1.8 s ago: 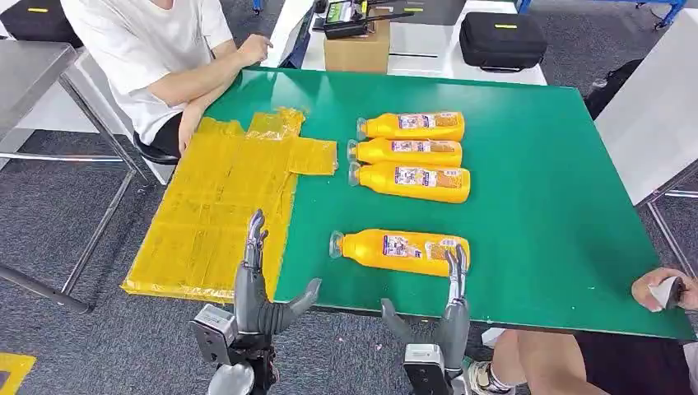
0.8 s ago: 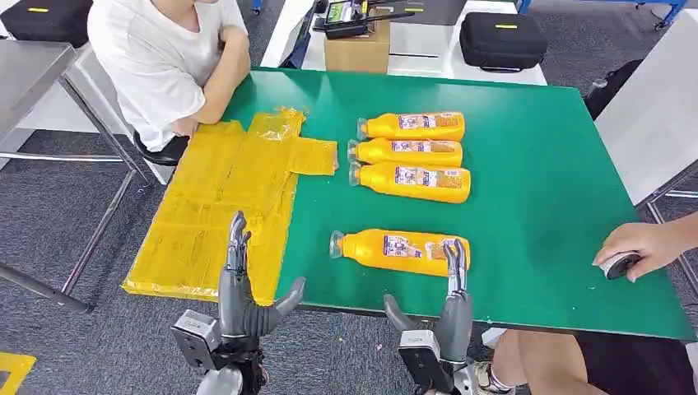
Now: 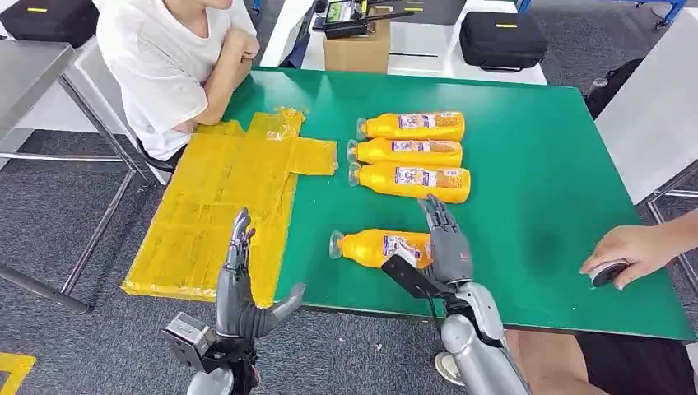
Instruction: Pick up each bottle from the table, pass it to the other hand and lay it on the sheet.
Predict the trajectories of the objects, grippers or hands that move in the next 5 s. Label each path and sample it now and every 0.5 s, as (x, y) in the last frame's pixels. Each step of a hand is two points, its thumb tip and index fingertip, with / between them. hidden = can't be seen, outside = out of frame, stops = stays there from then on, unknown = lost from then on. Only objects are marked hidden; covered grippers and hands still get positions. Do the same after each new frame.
orange detergent bottle: (402, 252) (402, 252) (403, 251) (404, 249) (404, 249) (404, 249) (406, 253) (400, 240) (394, 235) (388, 232) (384, 229)
small black and white device: (609, 273) (620, 272) (635, 261) (660, 256) (683, 247) hidden (674, 249) (655, 245) (643, 257) (635, 272) (637, 275)
left robot hand: (301, 285)/(245, 208) (300, 282)/(243, 206) (296, 279)/(237, 205) (290, 277)/(230, 205) (284, 276)/(222, 204) (278, 273)/(212, 204) (277, 269)/(209, 199) (280, 269)/(214, 199) (284, 268)/(217, 196) (286, 266)/(220, 194) (289, 263)/(225, 191)
right robot hand: (400, 262)/(422, 199) (396, 254)/(417, 198) (390, 251)/(407, 203) (389, 254)/(401, 212) (395, 260)/(408, 216) (416, 265)/(426, 219) (439, 271)/(447, 229) (432, 269)/(440, 225) (421, 264)/(430, 219) (411, 258)/(422, 213) (405, 256)/(413, 218)
human hand (person in white shirt) on the left: (245, 40)/(252, 53) (246, 40)/(254, 55) (246, 40)/(254, 55) (246, 40)/(254, 55) (246, 40)/(254, 55) (246, 40)/(254, 55) (246, 40)/(254, 55) (246, 41)/(254, 55) (243, 30)/(249, 36) (240, 16)/(243, 10) (240, 15)/(243, 6)
human hand (person in white shirt) on the right: (190, 125)/(177, 130) (190, 125)/(177, 130) (190, 126)/(177, 130) (190, 127)/(176, 130) (190, 127)/(175, 130) (189, 126)/(171, 129) (186, 125)/(166, 129) (185, 125)/(165, 130) (182, 126)/(162, 131) stops
human hand (second person) on the right: (617, 286)/(581, 272) (629, 286)/(593, 272) (641, 275)/(607, 259) (665, 270)/(631, 253) (691, 258)/(659, 242) (696, 243)/(677, 237) (680, 258)/(654, 244) (656, 258)/(629, 243) (645, 270)/(619, 254) (637, 285)/(614, 269) (640, 287)/(616, 275)

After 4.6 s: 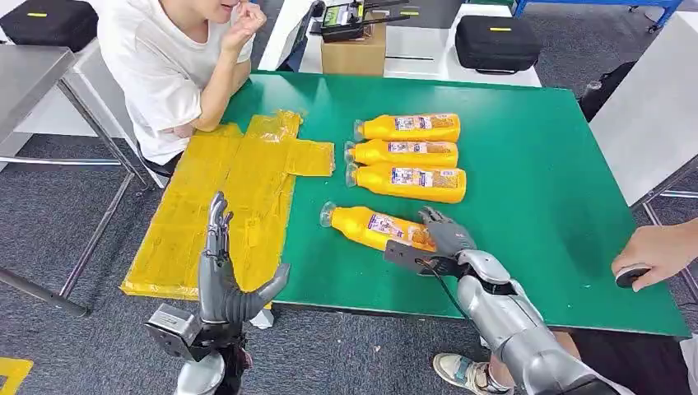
orange detergent bottle: (387, 231) (383, 228) (375, 228) (387, 229) (342, 256) (317, 272) (311, 279) (305, 286) (300, 292) (270, 276) (234, 260)
orange detergent bottle: (408, 182) (408, 182) (408, 182) (411, 181) (411, 181) (411, 181) (411, 181) (411, 181) (411, 181) (416, 189) (419, 238)
small black and white device: (634, 275) (638, 275) (691, 267) hidden hidden hidden hidden hidden hidden hidden hidden
left robot hand: (287, 265)/(220, 193) (290, 263)/(226, 191) (284, 267)/(218, 196) (289, 282)/(238, 208) (316, 310)/(270, 224) (330, 320)/(294, 231) (332, 315)/(308, 231) (335, 310)/(323, 230) (322, 319)/(319, 259) (296, 299)/(287, 246) (264, 285)/(255, 231)
right robot hand: (409, 256)/(420, 212) (404, 256)/(411, 219) (390, 282)/(405, 234) (382, 289)/(416, 242) (345, 314)/(370, 263) (327, 326)/(345, 273) (326, 326)/(338, 272) (325, 326)/(330, 272) (316, 341)/(325, 253) (368, 333)/(386, 239) (421, 324)/(442, 227)
human hand (person in white shirt) on the left: (239, 13)/(242, 5) (240, 15)/(243, 7) (207, 7)/(213, 0) outside outside outside outside outside (254, 55)/(273, 58) (358, 139)/(380, 145) (400, 214)/(422, 224)
human hand (second person) on the right: (636, 288)/(613, 272) (641, 287)/(617, 276) (694, 290)/(673, 284) (696, 333)/(684, 316) outside outside outside (696, 356)/(689, 340) (696, 320)/(681, 306) (695, 300)/(680, 289) (696, 294)/(684, 284)

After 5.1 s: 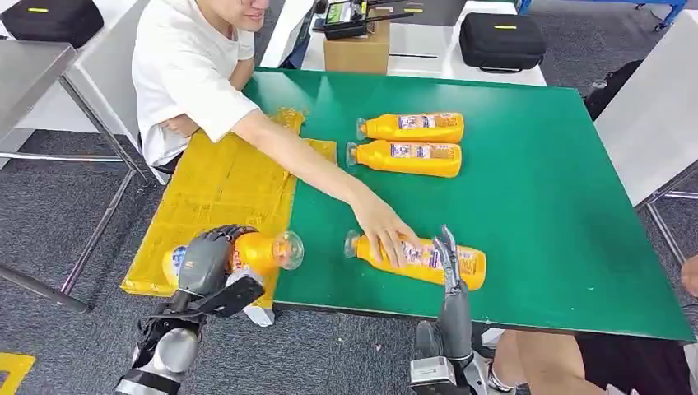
orange detergent bottle: (230, 260) (251, 235) (257, 234) (251, 229) (244, 224) (240, 206) (239, 166) (239, 134) stops
orange detergent bottle: (418, 259) (412, 258) (412, 258) (412, 258) (412, 258) (412, 258) (412, 258) (413, 256) (419, 247) (425, 238) (409, 234)
small black and white device: hidden hidden (696, 273) (686, 263) (677, 253) (667, 249) (659, 253) (655, 255) (671, 256) (686, 256) hidden
left robot hand: (260, 286)/(253, 229) (270, 260)/(277, 212) (275, 255)/(288, 210) (265, 238)/(261, 182) (255, 220)/(233, 154) (245, 214)/(210, 139) (234, 224)/(193, 142) (227, 233)/(182, 146) (233, 236)/(191, 152) (239, 240)/(200, 158) (264, 263)/(232, 178)
right robot hand: (423, 324)/(445, 227) (426, 310)/(436, 214) (426, 297)/(433, 208) (410, 301)/(425, 220) (394, 306)/(416, 231) (390, 303)/(415, 235) (405, 289)/(425, 229) (420, 277)/(433, 224) (431, 270)/(435, 223) (443, 263)/(438, 223) (427, 265)/(424, 222)
human hand (person in white shirt) on the left: (400, 232)/(422, 245) (393, 228)/(414, 240) (220, 104)/(232, 116) (206, 142)/(211, 160) (191, 181)/(190, 205) (184, 187)/(180, 216) (190, 143)/(189, 179) (196, 105)/(199, 143) (206, 91)/(211, 115) (216, 77)/(224, 87) (223, 72)/(231, 78)
human hand (person in white shirt) on the right: (174, 118)/(160, 125) (177, 118)/(162, 125) (171, 117)/(156, 122) (172, 121)/(161, 131) (174, 126)/(165, 139) (175, 126)/(168, 142) (177, 120)/(169, 136) (178, 115)/(170, 132) (175, 119)/(168, 135) stops
human hand (second person) on the right: (696, 295)/(685, 284) (696, 291)/(685, 280) (694, 289)/(676, 280) (688, 278)/(664, 267) (683, 267)/(653, 253) (675, 261)/(642, 246) (663, 266)/(632, 249) (657, 269)/(628, 252) (671, 269)/(647, 255) (686, 268)/(666, 257) outside

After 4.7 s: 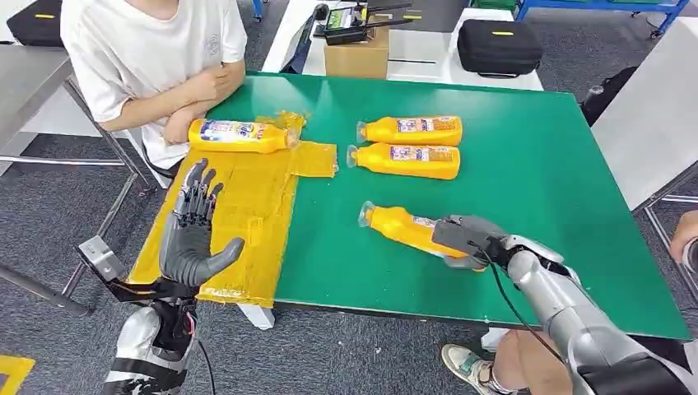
orange detergent bottle: (428, 235) (397, 233) (367, 232) (348, 244) (330, 266) (326, 270) (323, 273) (312, 270) (303, 245) (267, 180) (254, 167)
left robot hand: (241, 241)/(204, 160) (279, 278)/(251, 189) (316, 314)/(298, 218) (332, 321)/(324, 222) (338, 303)/(328, 202) (350, 305)/(338, 210) (346, 304)/(343, 236) (339, 296)/(332, 247) (332, 266)/(320, 229) (294, 202)/(255, 165) (274, 191)/(243, 147)
right robot hand: (447, 261)/(438, 223) (413, 268)/(415, 222) (379, 274)/(391, 222) (344, 288)/(377, 238) (334, 309)/(353, 244) (337, 316)/(351, 253) (334, 320)/(350, 253) (323, 318)/(346, 233) (315, 305)/(358, 223) (324, 287)/(353, 204) (329, 286)/(349, 201)
human hand (person in white shirt) on the left: (220, 71)/(229, 76) (224, 73)/(233, 80) (228, 75)/(237, 83) (231, 76)/(240, 84) (231, 76)/(240, 84) (231, 76)/(240, 84) (231, 76)/(240, 84) (231, 76)/(240, 84) (230, 72)/(239, 78) (224, 51)/(233, 50) (336, 89)/(357, 101)
human hand (second person) on the right: (691, 267)/(674, 259) outside outside outside outside outside outside outside (696, 344)/(690, 329) (696, 338)/(688, 326) (696, 325)/(693, 311)

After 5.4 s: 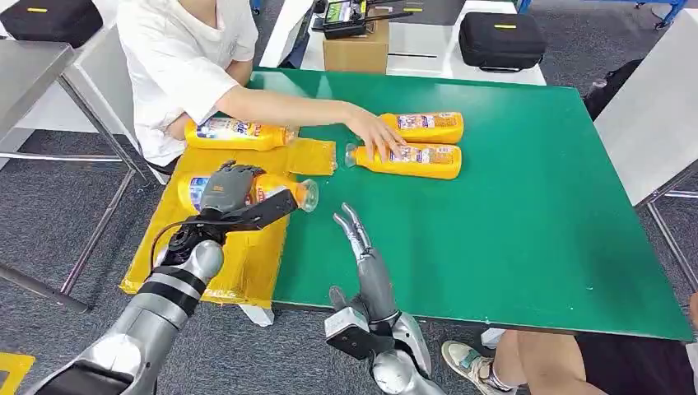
orange detergent bottle: (244, 194) (212, 218) (220, 226) (227, 232) (228, 230) (224, 160) stops
orange detergent bottle: (406, 159) (409, 239) (407, 253) (406, 261) (406, 261) (406, 261) (408, 261) (417, 261) (417, 261) (418, 254) (416, 246)
small black and white device: hidden hidden hidden hidden (678, 270) (682, 271) (683, 255) (673, 253) (651, 244) (642, 254) (647, 256)
left robot hand: (256, 219)/(260, 169) (224, 247)/(236, 202) (243, 252)/(259, 200) (262, 255)/(278, 197) (255, 204)/(222, 131) (200, 214)/(148, 137) (204, 227)/(152, 152) (203, 243)/(154, 171) (204, 248)/(155, 175) (211, 255)/(164, 182) (213, 256)/(168, 182)
right robot hand: (334, 289)/(345, 204) (356, 292)/(354, 212) (361, 287)/(359, 206) (366, 280)/(363, 201) (352, 283)/(383, 206) (392, 295)/(410, 232) (403, 299)/(419, 239) (422, 298)/(433, 240) (431, 292)/(439, 234) (439, 280)/(448, 224) (442, 275)/(449, 225)
human hand (person in white shirt) on the left: (386, 129)/(406, 144) (392, 217)/(412, 228) (324, 137)/(343, 146) (220, 112)/(231, 119) (183, 208)/(173, 232) (205, 137)/(207, 157) (189, 10)/(203, 0) (210, 13)/(217, 0) (233, 14)/(238, 2) (228, 16)/(232, 4) (227, 20)/(231, 8)
human hand (second person) on the right: outside (696, 320)/(691, 308) (696, 323)/(691, 310) (696, 319)/(685, 303) (687, 284)/(653, 266) (688, 286)/(654, 267) (689, 271)/(656, 248) (676, 270)/(647, 247) (647, 259)/(623, 237) (642, 267)/(617, 250) (651, 266)/(624, 257)

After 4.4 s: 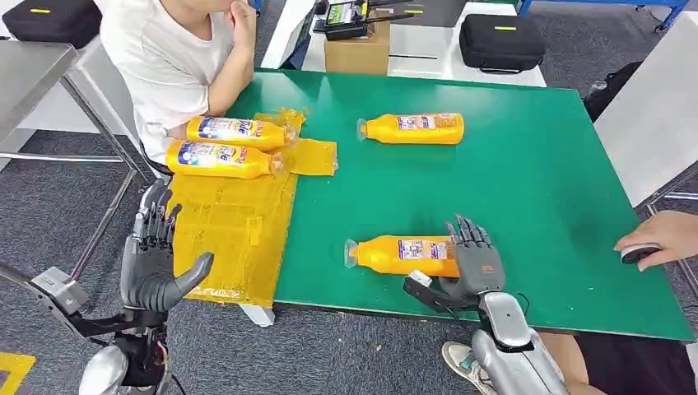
orange detergent bottle: (419, 255) (417, 247) (414, 239) (415, 234) (408, 222) (347, 241) (306, 256) (300, 252) (294, 247) (289, 244) (284, 240)
left robot hand: (211, 255)/(164, 182) (213, 256)/(167, 182) (215, 256)/(171, 181) (251, 273)/(201, 195) (312, 318)/(277, 226) (336, 327)/(301, 245) (334, 309)/(290, 243) (330, 294)/(286, 234) (326, 280)/(282, 224) (310, 273)/(283, 220) (292, 268)/(285, 217)
right robot hand: (438, 282)/(448, 224) (441, 276)/(449, 225) (444, 271)/(449, 226) (428, 276)/(449, 236) (402, 270)/(440, 231) (352, 285)/(380, 235) (321, 307)/(341, 240) (314, 317)/(337, 236) (306, 326)/(332, 232) (315, 325)/(336, 230) (329, 320)/(341, 229)
human hand (person in white shirt) on the left: (228, 15)/(232, 3) (227, 19)/(231, 7) (227, 23)/(230, 11) (224, 21)/(228, 9) (221, 19)/(225, 8) (221, 18)/(225, 7) (221, 18)/(226, 7) (221, 19)/(225, 8) (220, 19)/(225, 9) (264, 45)/(274, 36) (319, 76)/(335, 70)
human hand (second person) on the right: (640, 267)/(615, 249) (649, 266)/(623, 256) (658, 266)/(631, 262) (681, 286)/(659, 279) (694, 339)/(678, 323) outside outside outside (696, 358)/(682, 338) (696, 353)/(682, 335) (696, 347)/(682, 330)

